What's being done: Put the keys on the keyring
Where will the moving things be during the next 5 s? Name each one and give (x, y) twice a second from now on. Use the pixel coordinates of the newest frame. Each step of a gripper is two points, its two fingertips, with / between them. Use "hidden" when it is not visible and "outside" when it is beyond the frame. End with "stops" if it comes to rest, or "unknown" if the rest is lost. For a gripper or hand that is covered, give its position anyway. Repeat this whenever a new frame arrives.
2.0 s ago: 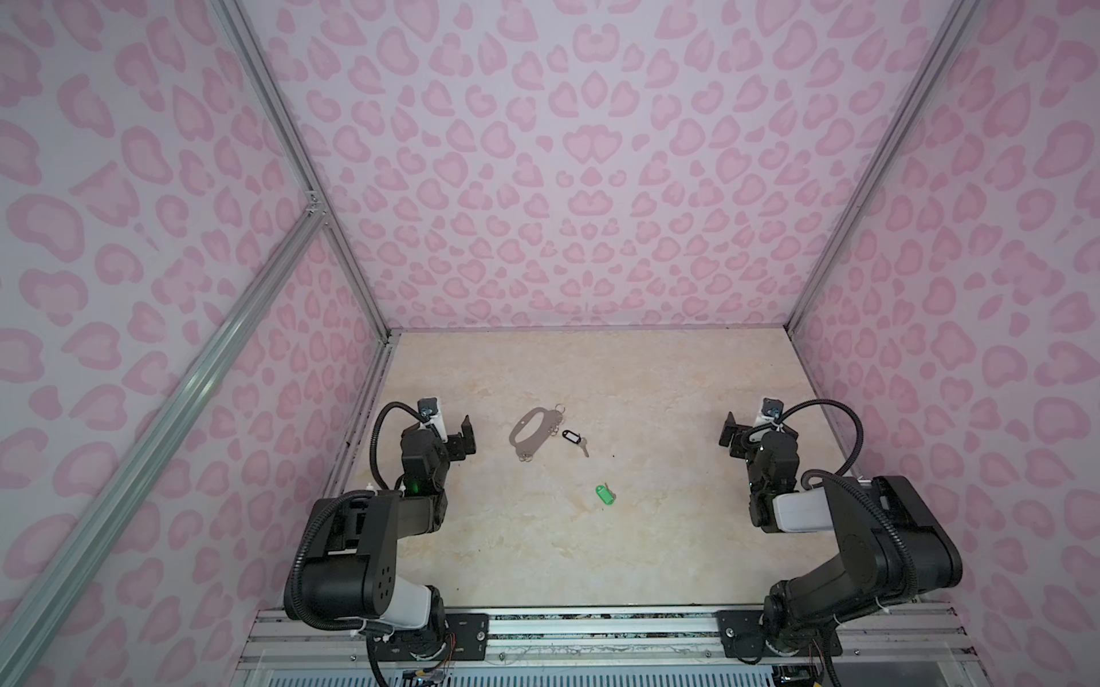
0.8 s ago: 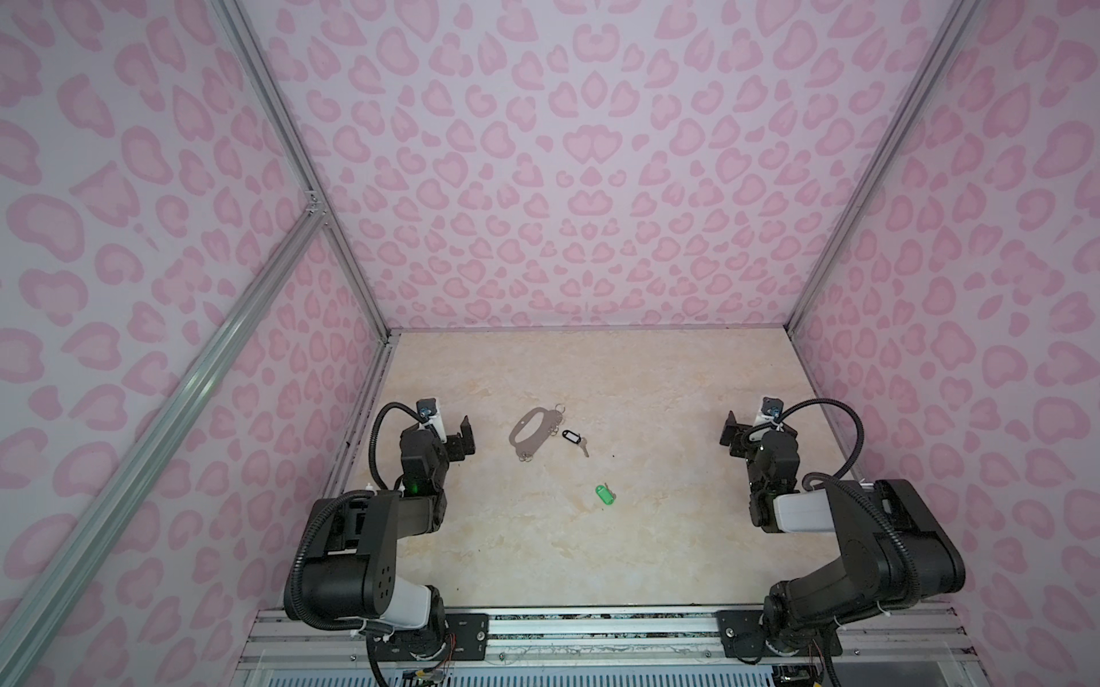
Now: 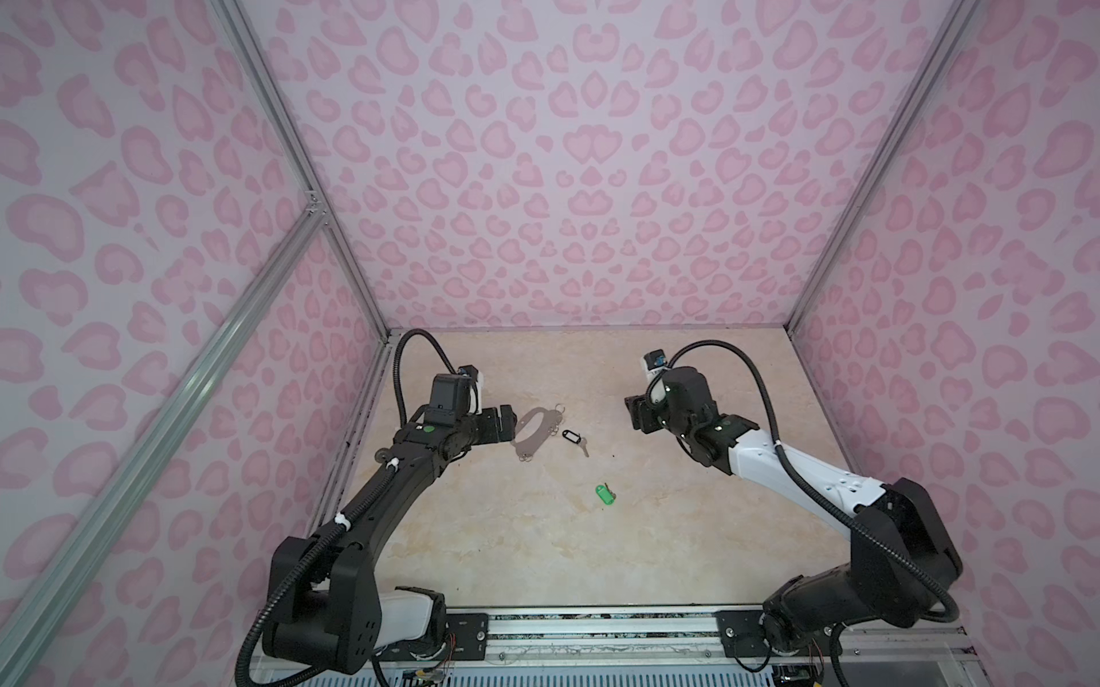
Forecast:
large grey metal keyring: (536, 431) (536, 431) (536, 431) (536, 431) (536, 431) (536, 431) (536, 431) (536, 431) (550, 412) (566, 387) (585, 400)
robot's left gripper: (474, 423)/(514, 419) (498, 431)/(534, 425) (508, 421)/(540, 415) (502, 424)/(533, 421) (498, 428)/(529, 425) (496, 432)/(527, 428) (495, 432)/(525, 429) (494, 432)/(524, 429) (494, 431)/(523, 429) (488, 400)/(517, 403) (509, 382)/(531, 396)
robot's right gripper: (626, 401)/(654, 392) (592, 437)/(614, 425) (580, 410)/(596, 403) (580, 415)/(590, 410) (579, 435)/(589, 431) (568, 414)/(578, 409) (562, 407)/(570, 402) (560, 411)/(567, 407) (560, 411)/(560, 411) (558, 384)/(559, 384) (596, 376)/(596, 376)

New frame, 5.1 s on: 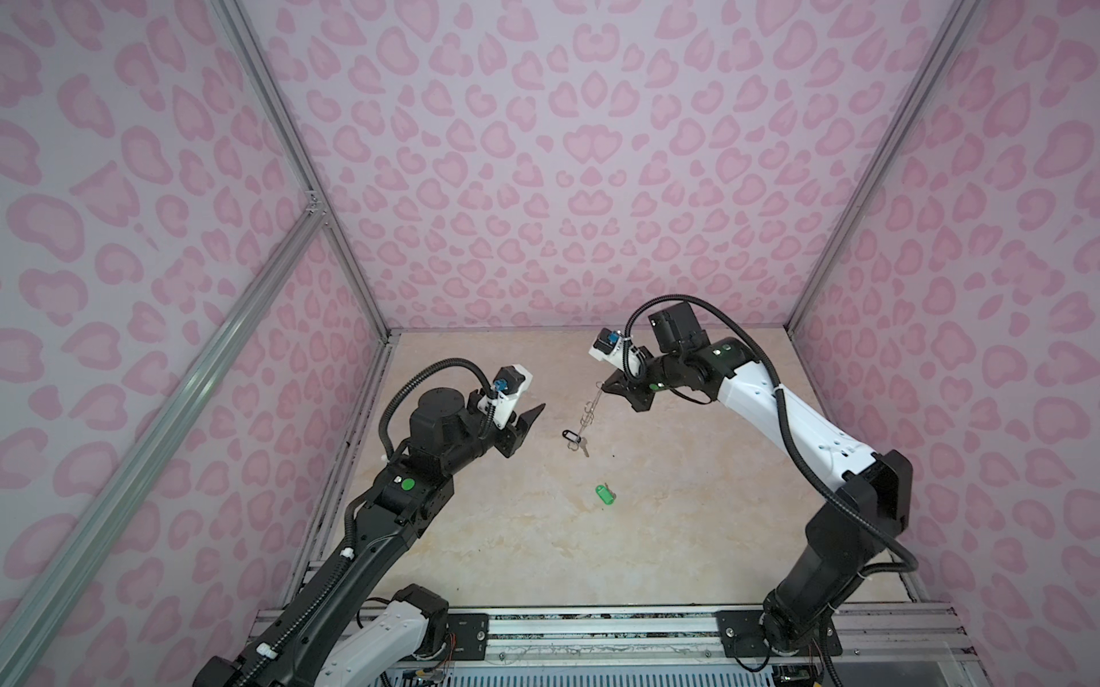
large grey metal keyring: (589, 409) (617, 457) (622, 462) (605, 471) (600, 470) (600, 469) (608, 468) (616, 467) stops
robot's left gripper: (523, 387)/(543, 406) (580, 424)/(585, 443) (604, 433)/(607, 449) (608, 427)/(611, 441) (609, 431)/(611, 443) (613, 439)/(613, 439) (610, 436)/(610, 437) (615, 437)/(615, 437) (617, 437)/(618, 438) (608, 417)/(613, 438) (614, 423)/(617, 438)
robot's right gripper: (606, 390)/(606, 389) (625, 433)/(625, 432) (620, 442)/(620, 442) (617, 445)/(617, 445) (616, 443)/(616, 442) (616, 443)/(616, 443) (627, 449)/(628, 436) (625, 445)/(627, 435) (621, 438)/(622, 434) (623, 433)/(623, 433) (623, 446)/(623, 445)

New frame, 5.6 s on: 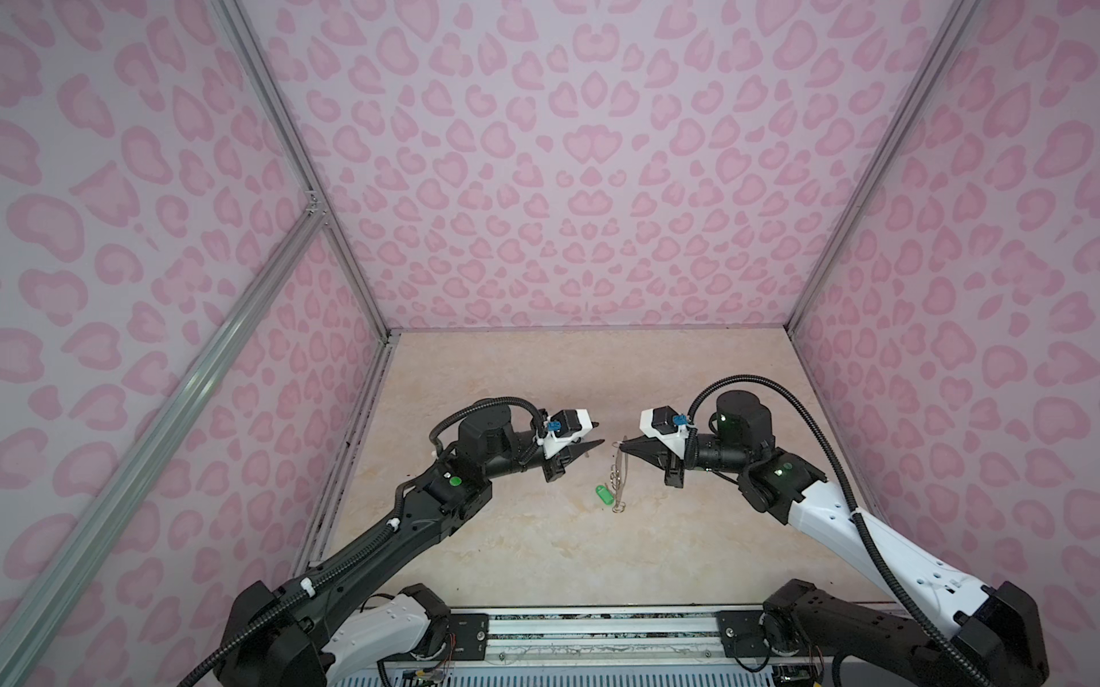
large grey metal keyring: (619, 476) (617, 474) (615, 472) (611, 456) (613, 458) (613, 468) (602, 468) (598, 464) (595, 466) stops

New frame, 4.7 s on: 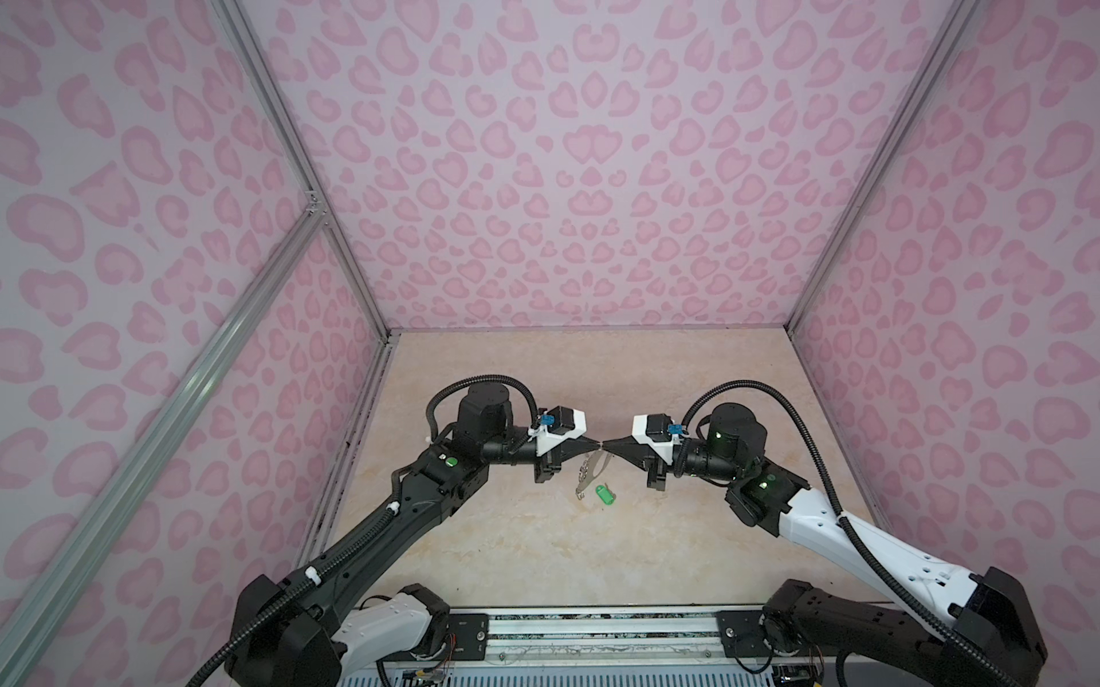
robot's left gripper: (599, 445)/(599, 446) (600, 437)/(600, 437) (598, 444)/(598, 444) (597, 446)/(597, 447) (580, 430)/(584, 446) (576, 433)/(579, 444) (590, 446)/(592, 454) stops

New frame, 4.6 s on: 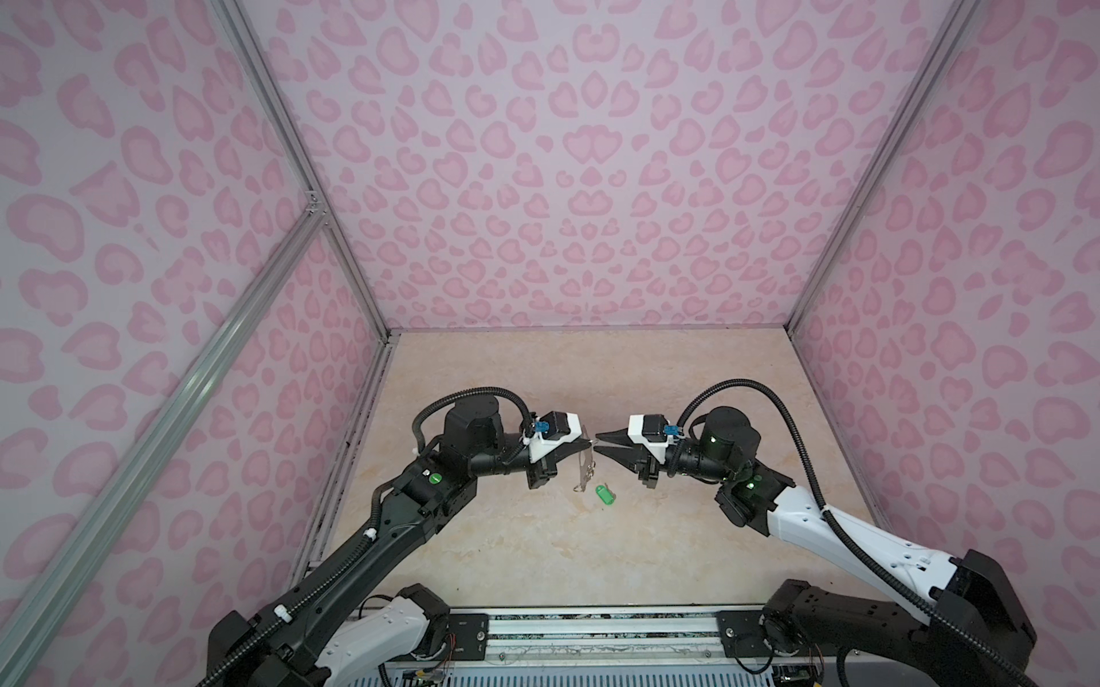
large grey metal keyring: (586, 464) (586, 462) (598, 474) (596, 475) (588, 464) (589, 467) (587, 469) (590, 476) (578, 461) (555, 457) (539, 457)
robot's left gripper: (589, 442)/(589, 443) (591, 443)/(591, 443) (593, 446)/(593, 446) (589, 438)/(591, 448) (583, 440)/(586, 450) (587, 440)/(588, 445) (586, 442)/(586, 442) (584, 442)/(584, 442) (575, 430)/(575, 430) (546, 424)/(547, 424) (537, 435)/(537, 436)
robot's right gripper: (594, 446)/(596, 436) (605, 444)/(608, 433) (599, 449)/(601, 440) (598, 446)/(598, 445) (596, 442)/(596, 442) (593, 444)/(593, 443) (608, 447)/(610, 434) (617, 458)/(621, 448) (618, 461)/(621, 453) (619, 479)/(622, 467) (622, 499)/(619, 488)

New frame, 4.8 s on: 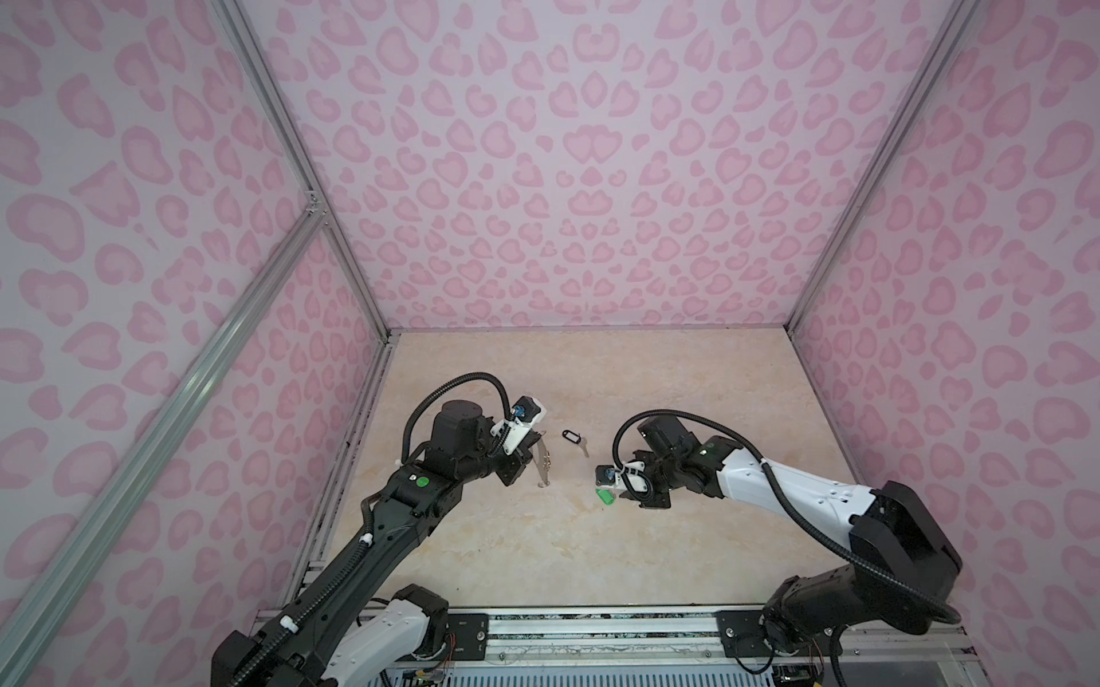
large grey metal keyring: (540, 459) (538, 455) (543, 461) (549, 466) (553, 469) (557, 472) (561, 474) (561, 473) (565, 470) (571, 465) (575, 464)
key with green tag: (605, 495) (605, 495) (605, 495) (605, 495) (606, 493) (607, 491) (608, 488) (604, 483) (596, 470) (586, 455) (584, 452)
robot's left gripper: (538, 435)/(538, 435) (537, 438)/(537, 439) (538, 440)/(538, 440) (538, 440)/(538, 441) (539, 441)/(539, 441) (541, 442)/(541, 442) (549, 448)/(549, 448) (558, 454)/(558, 454) (559, 439)/(559, 439) (566, 441)/(566, 441) (571, 442)/(571, 442)
robot's right gripper: (623, 496)/(621, 484) (621, 498)/(617, 488) (617, 501)/(614, 495) (615, 502)/(614, 500) (617, 503)/(615, 500) (614, 499)/(614, 499) (610, 487)/(610, 486) (608, 478)/(608, 477) (599, 464)/(599, 464) (588, 449)/(589, 449) (584, 448)/(585, 448)

